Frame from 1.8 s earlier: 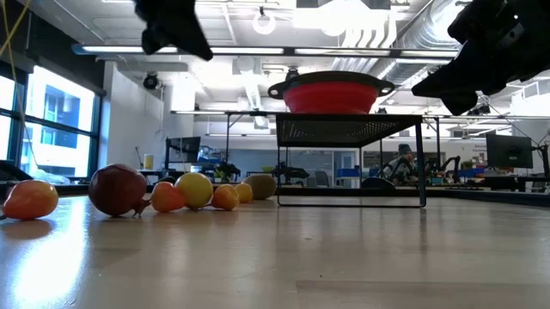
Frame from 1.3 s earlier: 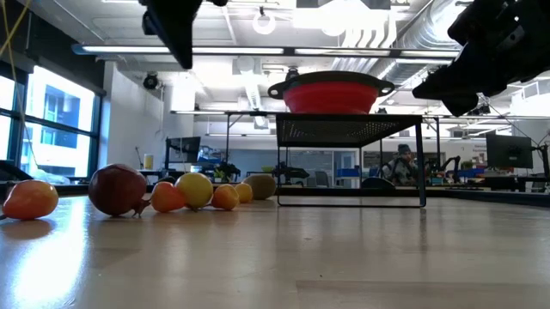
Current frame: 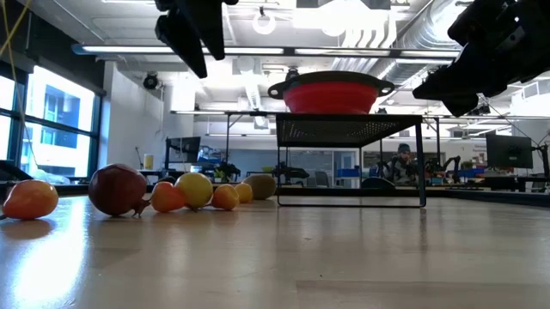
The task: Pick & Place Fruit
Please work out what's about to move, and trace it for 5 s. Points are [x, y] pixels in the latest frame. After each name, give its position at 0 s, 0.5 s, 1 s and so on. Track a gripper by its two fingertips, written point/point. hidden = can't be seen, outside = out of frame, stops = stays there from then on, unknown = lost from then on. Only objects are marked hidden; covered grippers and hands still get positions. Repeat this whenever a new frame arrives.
robot's left gripper: [200, 53]/[215, 34] [196, 73]/[214, 61] [172, 120]/[187, 125] [187, 135]/[204, 140] [190, 151]/[204, 157] [181, 163]/[191, 175] [184, 166]/[194, 178] [190, 169]/[202, 181] [179, 166]/[188, 180] stops

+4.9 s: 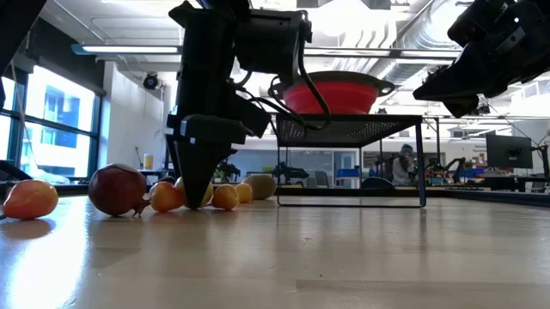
yellow lemon: [193, 191] [193, 191] [194, 191] [194, 191] [194, 188] [203, 159] [226, 95] [254, 38] [291, 27] [315, 34] [331, 52]
robot's left gripper: [180, 167]/[189, 181] [181, 167]/[189, 180] [185, 169]/[192, 179] [185, 170]/[190, 178] [185, 170]/[189, 178] [188, 147]/[190, 153] [204, 85]/[209, 85] [246, 23]/[256, 20] [287, 4]/outside [305, 22]/[317, 12] [324, 36]/[336, 27]

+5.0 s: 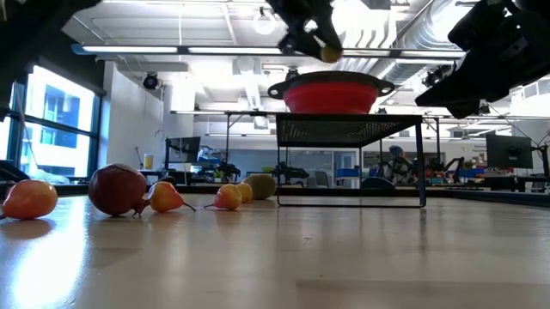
yellow lemon: [331, 52] [328, 70] hidden hidden hidden hidden hidden hidden hidden hidden hidden
robot's left gripper: [324, 36]/[336, 27] [321, 54]/[334, 47] [316, 78]/[328, 73] [316, 84]/[328, 79] [315, 84]/[331, 78] [321, 61]/[335, 53] [327, 49]/[332, 45] [339, 38]/[339, 38] outside outside [248, 37]/[248, 37]
robot's right gripper: [417, 101]/[417, 101] [419, 106]/[419, 106] [420, 109]/[420, 109] [420, 109]/[420, 109] [420, 109]/[420, 109] [420, 109]/[420, 109] [420, 109]/[420, 109] [420, 109]/[420, 109] [422, 114]/[422, 114] [421, 113]/[421, 113] [419, 107]/[419, 107]

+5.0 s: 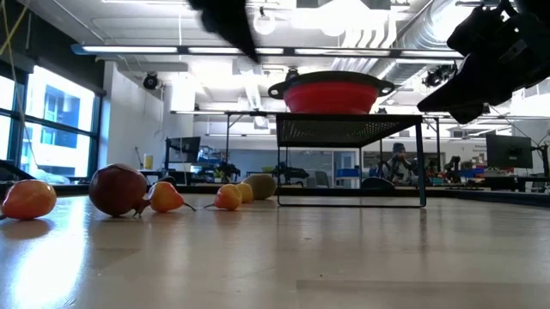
robot's left gripper: [248, 37]/[248, 37] [256, 41]/[256, 41] [231, 63]/[231, 63] [217, 98]/[217, 98] [222, 98]/[222, 97] [222, 102]/[223, 93] [222, 102]/[224, 88] [222, 105]/[224, 92] [223, 137]/[225, 130] [220, 155]/[222, 151] [225, 170]/[226, 169]
robot's right gripper: [419, 107]/[419, 107] [417, 103]/[417, 103] [410, 97]/[410, 97] [409, 96]/[409, 96] [410, 98]/[410, 98] [412, 102]/[412, 102] [412, 102]/[412, 102] [412, 102]/[412, 102] [412, 104]/[412, 104] stops

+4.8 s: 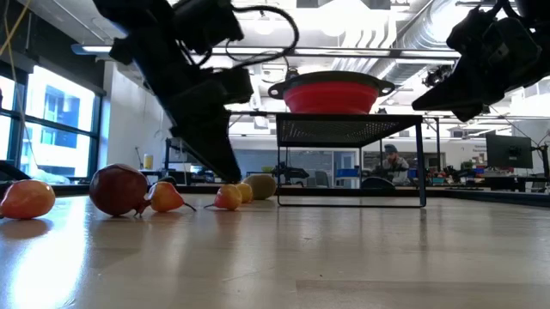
small red-yellow pear: [228, 197] [228, 197] [228, 197] [228, 197] [228, 197] [228, 197] [228, 197] [229, 196] [240, 173] [260, 121] [317, 24]
robot's left gripper: [229, 158]/[232, 154] [224, 171]/[226, 170] [224, 170]/[226, 170] [227, 169]/[229, 168] [226, 182]/[228, 183] [226, 182]/[228, 183] [226, 182]/[228, 183] [227, 182]/[228, 183] [232, 173]/[233, 173] [254, 114]/[255, 112] [315, 10]/[318, 6]

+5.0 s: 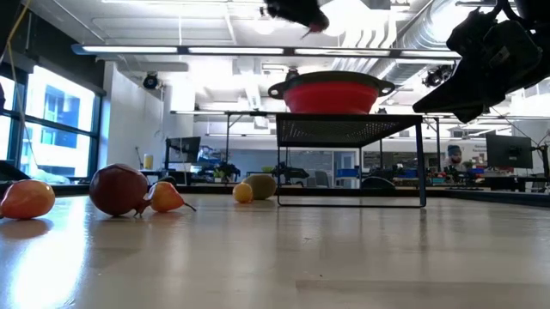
small red-yellow pear: [317, 24] [326, 24] [329, 61] hidden hidden hidden hidden hidden hidden hidden hidden
robot's left gripper: [315, 10]/[318, 6] [326, 4]/outside [331, 41]/[338, 37] [328, 64]/[334, 61] [324, 83]/[331, 81] [326, 81]/[334, 79] [327, 70]/[340, 67] [321, 33]/[326, 31] outside [263, 14]/[263, 14] [184, 61]/[184, 60]

